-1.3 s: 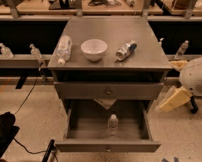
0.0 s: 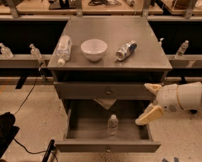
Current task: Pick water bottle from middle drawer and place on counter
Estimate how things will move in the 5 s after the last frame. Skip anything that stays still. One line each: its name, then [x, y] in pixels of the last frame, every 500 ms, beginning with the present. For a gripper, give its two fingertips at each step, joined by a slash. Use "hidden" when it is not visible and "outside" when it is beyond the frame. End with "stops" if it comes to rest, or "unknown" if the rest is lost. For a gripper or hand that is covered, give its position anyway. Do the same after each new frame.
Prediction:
clear plastic water bottle: [113, 125] [113, 125] [113, 125] [113, 125] [113, 125] [113, 125] [113, 125] [113, 125] [114, 123] [119, 117] [127, 109]
robot gripper with yellow fingers: [137, 122]/[145, 85] [135, 123]/[145, 85] [127, 126]/[140, 92] [120, 128]/[138, 97] [116, 130]/[136, 101] [112, 132]/[131, 105] [105, 133]/[123, 108] [106, 130]/[122, 111] [110, 123]/[118, 115] [117, 117]/[123, 109] [126, 109]/[133, 101]

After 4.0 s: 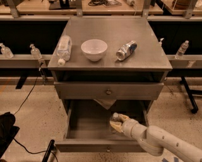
clear plastic water bottle: [114, 123] [119, 117] [127, 109] [142, 91] [156, 71] [164, 51] [161, 38] [151, 36] [143, 36] [141, 38] [140, 41]
robot gripper with yellow fingers: [110, 123]/[118, 115] [117, 117]/[123, 109] [126, 109]/[133, 101] [141, 91]/[148, 81] [156, 70]/[165, 57] [165, 49]/[174, 36] [162, 32]/[169, 22] [151, 28]/[157, 21] [142, 28]/[147, 23] [140, 32]/[145, 26] [137, 35]/[142, 29]

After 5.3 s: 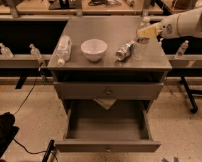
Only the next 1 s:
robot gripper with yellow fingers: [138, 33]/[143, 28] [137, 36]/[144, 25] [143, 34]/[148, 19]

